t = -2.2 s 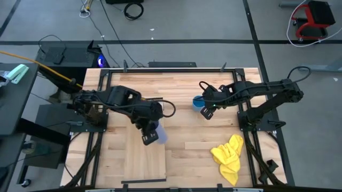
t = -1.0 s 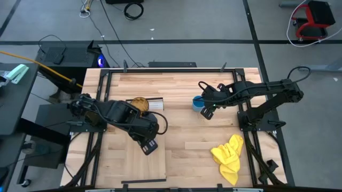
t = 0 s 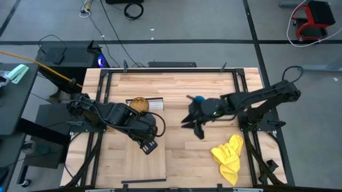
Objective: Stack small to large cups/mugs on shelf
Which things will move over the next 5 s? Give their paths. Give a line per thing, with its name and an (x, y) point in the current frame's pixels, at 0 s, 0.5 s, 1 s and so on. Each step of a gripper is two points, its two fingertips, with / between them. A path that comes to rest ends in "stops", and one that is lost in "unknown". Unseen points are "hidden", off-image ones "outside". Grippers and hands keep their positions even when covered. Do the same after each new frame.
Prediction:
robot's left gripper: (147, 139)/(147, 139) (147, 138)/(147, 138) (146, 138)/(147, 139) (145, 138)/(147, 141) (139, 130)/(141, 132) (131, 112)/(132, 113) (124, 111)/(125, 111) (119, 112)/(119, 112) (129, 108)/(129, 108) (133, 104)/(133, 104) (130, 111)/(131, 111)
robot's right gripper: (181, 127)/(181, 122) (162, 136)/(161, 132) (154, 137)/(154, 133) (154, 136)/(154, 131) (156, 135)/(156, 130) (165, 128)/(165, 124) (168, 128)/(168, 123) (165, 120)/(166, 115) (165, 118)/(166, 114) (165, 118)/(166, 114) (166, 121)/(167, 116)

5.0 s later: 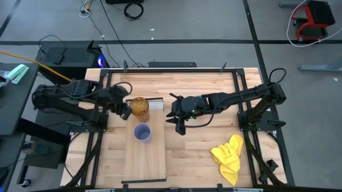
small blue cup: (199, 103) (199, 103) hidden (199, 103) (199, 103) (199, 103) (199, 103) (198, 105) (196, 115) (192, 135) (189, 151)
robot's left gripper: (130, 111)/(131, 111) (136, 112)/(136, 113) (123, 106)/(123, 107) (116, 103)/(117, 103) stops
robot's right gripper: (166, 121)/(167, 116) (166, 121)/(167, 116) (180, 111)/(181, 108) (203, 89)/(206, 86) (204, 93)/(208, 90) (201, 99)/(205, 95) (202, 101)/(205, 98) (202, 100)/(203, 100) (198, 109)/(198, 109) (199, 132)/(200, 132) (190, 145)/(190, 144)

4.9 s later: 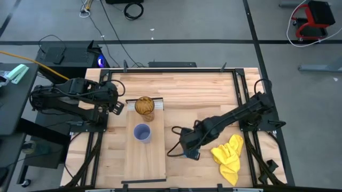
small blue cup: (190, 151) (186, 151) (184, 150) (184, 151) (184, 153) (185, 152) (187, 149) (176, 146) (167, 147) (164, 155) (162, 155)
robot's right gripper: (191, 144)/(191, 143) (187, 145)/(187, 145) (185, 143)/(185, 143) (185, 147)/(185, 147) (185, 148)/(185, 148) (184, 147)/(184, 146) (186, 141)/(186, 141) (172, 132)/(172, 132) (168, 139)/(168, 138) (165, 146)/(165, 146) (163, 146)/(163, 145)

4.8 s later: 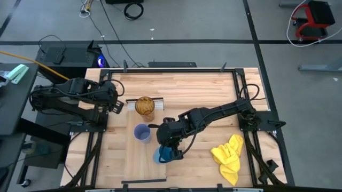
small blue cup: (163, 155) (161, 155) (164, 154) (164, 152) (168, 153) (182, 156) (205, 151) (208, 151) stops
robot's right gripper: (164, 146)/(164, 145) (162, 147)/(162, 146) (162, 148)/(162, 146) (158, 146)/(158, 143) (156, 145)/(156, 143) (185, 127)/(184, 124) (197, 143)/(198, 141) (218, 145)/(219, 143) (219, 147)/(220, 146) (219, 149)/(220, 149) (218, 150)/(219, 150)

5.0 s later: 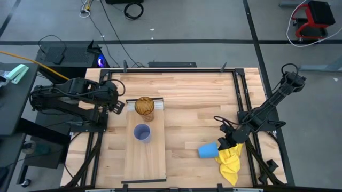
small blue cup: (208, 150) (208, 150) (206, 151) (204, 143) (202, 132) (200, 122) (194, 126) hidden hidden hidden (187, 81)
robot's left gripper: (116, 102)/(117, 102) (116, 102)/(117, 102) (116, 102)/(118, 102) (116, 102)/(118, 102) (116, 102)/(118, 102) (116, 102)/(118, 102) (116, 102)/(118, 102) (116, 102)/(118, 102) (116, 102)/(117, 102) (115, 92)/(116, 93) (123, 77)/(124, 78)
robot's right gripper: (218, 150)/(219, 150) (217, 150)/(218, 150) (213, 149)/(214, 149) (207, 150)/(208, 150) (202, 147)/(202, 147) (204, 127)/(204, 127) (199, 132)/(199, 132) (201, 133)/(201, 133) (201, 133)/(201, 133) (197, 120)/(197, 120) (192, 83)/(192, 83)

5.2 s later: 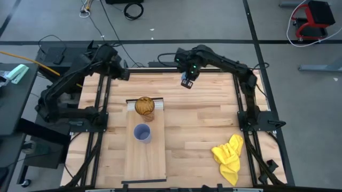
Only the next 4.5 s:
small blue cup: (186, 76) (177, 81) (175, 85) (173, 84) (171, 84) (171, 85) (171, 85) (171, 85) (164, 84) (158, 83)
robot's left gripper: (126, 76)/(127, 76) (130, 73)/(131, 73) (129, 70)/(130, 71) (129, 69)/(130, 70) (129, 69)/(131, 69) (130, 69)/(131, 69) (130, 69)/(131, 69) (130, 70)/(132, 70) (133, 72)/(134, 73) (134, 73)/(135, 73)
robot's right gripper: (190, 79)/(190, 79) (181, 83)/(181, 83) (178, 88)/(178, 88) (173, 89)/(174, 87) (171, 85)/(172, 83) (186, 67)/(187, 66) (181, 78)/(181, 78) (179, 83)/(179, 83) (173, 85)/(173, 85) (162, 87)/(162, 87)

